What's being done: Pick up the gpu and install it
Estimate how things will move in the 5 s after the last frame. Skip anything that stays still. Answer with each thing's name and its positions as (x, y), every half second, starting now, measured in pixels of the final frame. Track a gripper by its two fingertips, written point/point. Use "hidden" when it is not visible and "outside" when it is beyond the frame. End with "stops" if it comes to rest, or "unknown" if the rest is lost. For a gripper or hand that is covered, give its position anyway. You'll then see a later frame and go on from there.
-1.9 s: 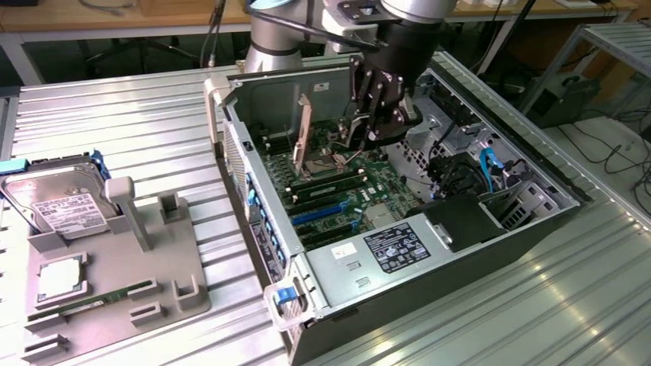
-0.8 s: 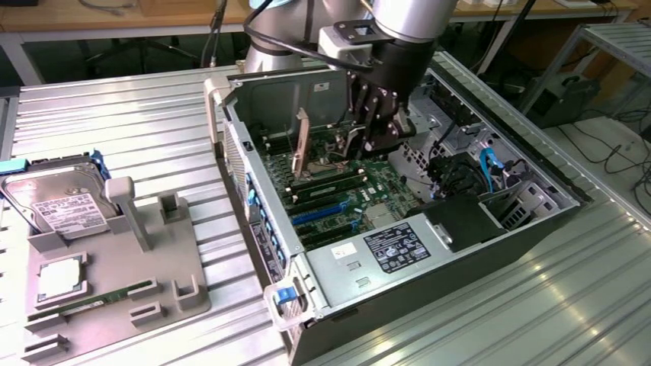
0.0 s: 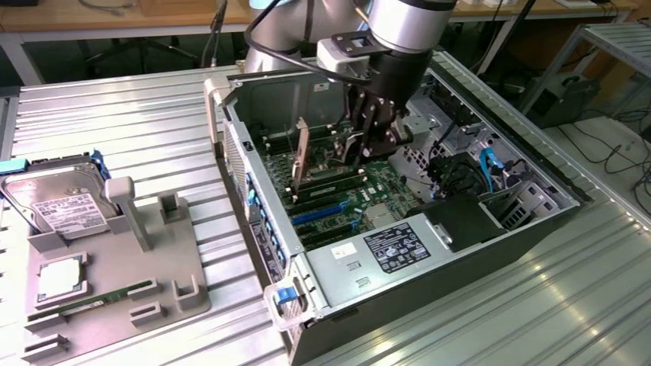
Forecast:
graphics card with metal bracket: (333, 160) (331, 162) (330, 165) (328, 168) (327, 170) (325, 171) (324, 172) (323, 173) (322, 175) (320, 178) (319, 181)
gripper: (355, 153)/(361, 162) (354, 155)/(360, 163) (352, 156)/(358, 165) (350, 160)/(356, 169) (348, 162)/(354, 171) (346, 163)/(352, 172) (345, 164)/(350, 173) (343, 166)/(349, 175) (342, 170)/(347, 179) (342, 174)/(347, 183) (339, 177)/(344, 186)

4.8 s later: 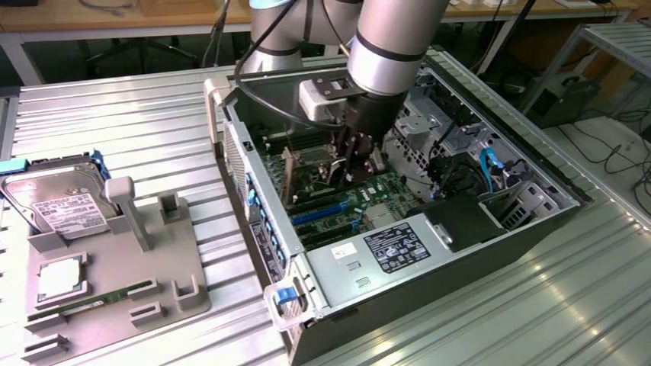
graphics card with metal bracket: (319, 180) (318, 183) (317, 185) (316, 188) (315, 191) (313, 195) (312, 198) (311, 200) stops
gripper: (340, 176)/(346, 185) (338, 179)/(344, 188) (337, 181)/(342, 190) (335, 184)/(341, 193) (333, 186)/(338, 195) (331, 190)/(336, 199) (329, 194)/(335, 203) (327, 196)/(332, 205) stops

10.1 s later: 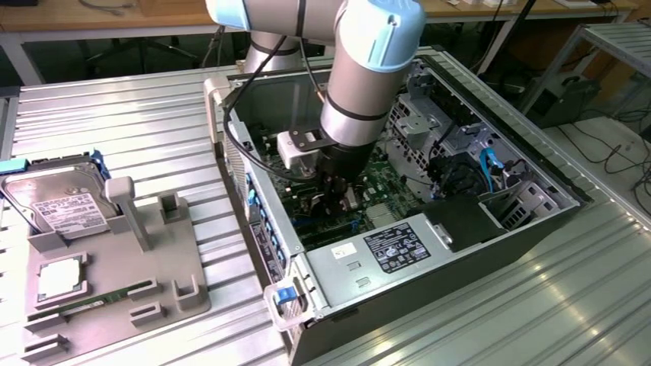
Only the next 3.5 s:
gripper: (321, 208)/(326, 217) (321, 209)/(326, 218) (321, 208)/(326, 217) (322, 203)/(328, 216) (324, 195)/(331, 207) (327, 186)/(334, 199) (329, 190)/(332, 196) (330, 192)/(331, 193)

